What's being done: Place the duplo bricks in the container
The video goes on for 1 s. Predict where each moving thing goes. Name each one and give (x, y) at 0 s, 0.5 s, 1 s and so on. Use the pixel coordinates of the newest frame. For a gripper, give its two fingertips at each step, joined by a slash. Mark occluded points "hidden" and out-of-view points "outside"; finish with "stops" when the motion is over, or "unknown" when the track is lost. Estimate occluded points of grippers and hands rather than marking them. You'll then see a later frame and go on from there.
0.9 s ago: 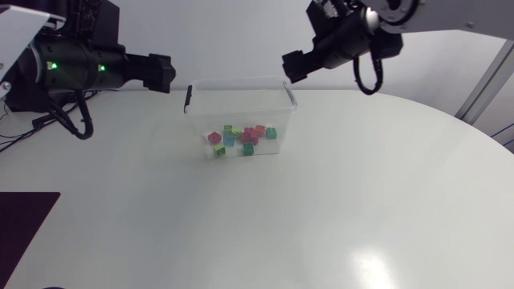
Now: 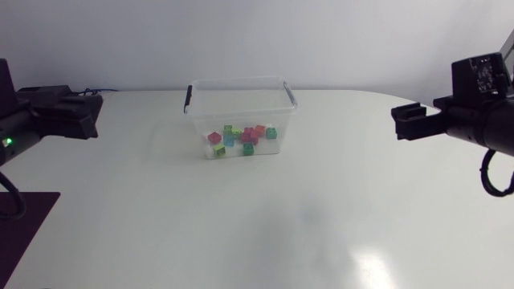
robot's left gripper: (60, 100)/(110, 106) (38, 126)/(92, 133) (37, 148)/(91, 156)
robot's right gripper: (388, 113)/(433, 104) (411, 131)/(462, 123) (422, 150)/(476, 143)

